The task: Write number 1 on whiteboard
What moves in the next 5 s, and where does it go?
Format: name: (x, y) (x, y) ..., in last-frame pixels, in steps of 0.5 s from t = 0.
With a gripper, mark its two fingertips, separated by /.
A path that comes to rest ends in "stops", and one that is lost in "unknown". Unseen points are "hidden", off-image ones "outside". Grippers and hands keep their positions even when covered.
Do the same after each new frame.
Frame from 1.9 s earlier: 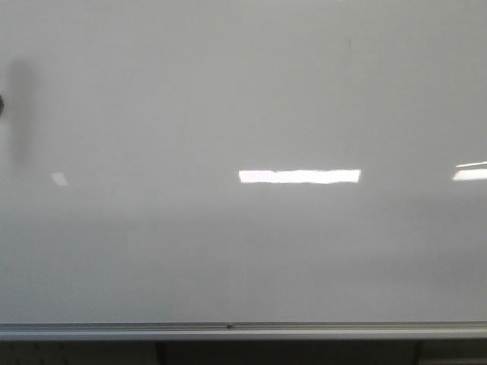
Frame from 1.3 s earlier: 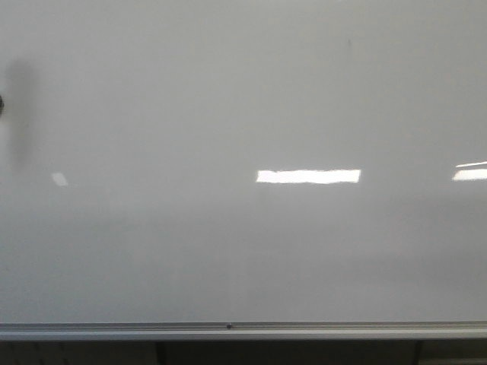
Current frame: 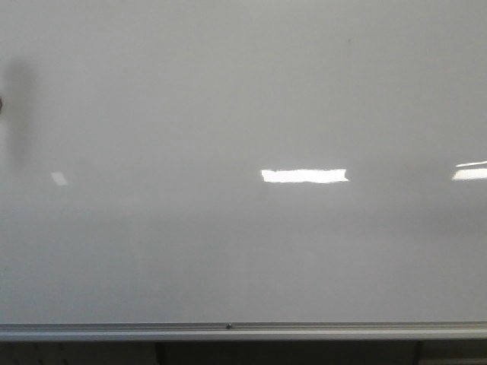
white marker with taped black attachment: (1, 105) (1, 105) (1, 105) (1, 105) (1, 105) (1, 91) (2, 76) (96, 98) (127, 94) (173, 108) (173, 108)
left gripper: outside outside outside outside (18, 142)/(11, 114) (17, 129)/(10, 111) (15, 115)/(9, 108) (85, 144)/(91, 131) (101, 161)/(118, 139) (140, 190)/(160, 163) (139, 191)/(160, 163)
right gripper: outside outside outside outside outside outside outside outside outside (347, 0)/(363, 11) (253, 14)/(278, 51)

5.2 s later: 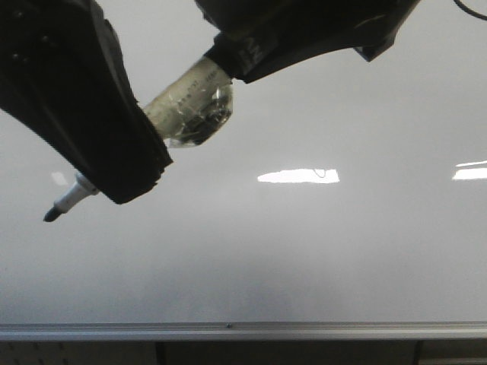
white marker with taped black attachment: (173, 108) (171, 107) (300, 81) (416, 18) hidden hidden hidden (382, 0) (401, 2) (401, 16) (400, 61)
left gripper: (139, 191)/(160, 163) (136, 191)/(157, 162) (179, 123)/(201, 92) (161, 89)/(181, 61) outside outside outside outside outside outside outside
right gripper: (215, 20)/(243, 67) (215, 23)/(243, 64) (313, 27)/(336, 46) outside outside outside outside outside outside outside outside

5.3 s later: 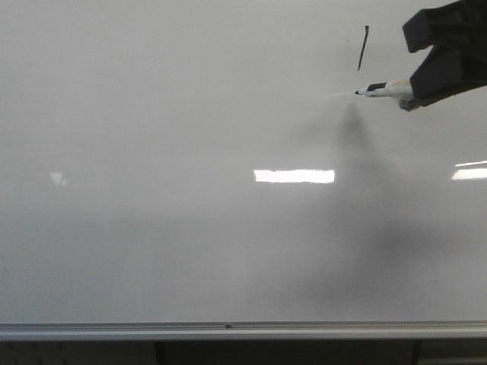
white marker with taped black attachment: (399, 92) hidden hidden hidden hidden hidden hidden (388, 53) (350, 65) (305, 70) (286, 59)
left gripper: outside outside outside outside outside outside outside (93, 47)/(102, 14) (148, 81)/(164, 43) (197, 112)/(219, 71) (199, 115)/(220, 77)
right gripper: (409, 36)/(419, 93) outside outside outside outside outside outside (466, 2)/(476, 17) (445, 11)/(433, 23) outside outside

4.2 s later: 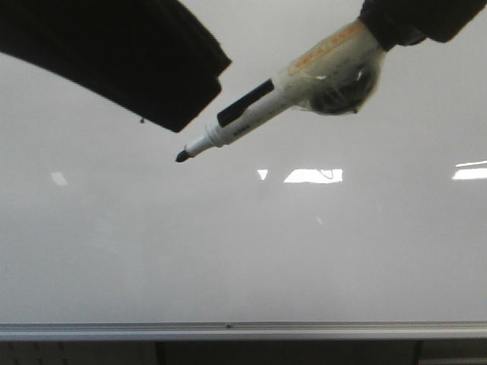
white marker with taped black attachment: (316, 76) (296, 65) (277, 54) (241, 41) (205, 32) hidden hidden hidden hidden hidden hidden
left gripper: (196, 111)/(218, 68) (198, 113)/(219, 74) (200, 116)/(220, 79) (189, 102)/(206, 70) (170, 81)/(183, 53) outside outside outside outside outside outside

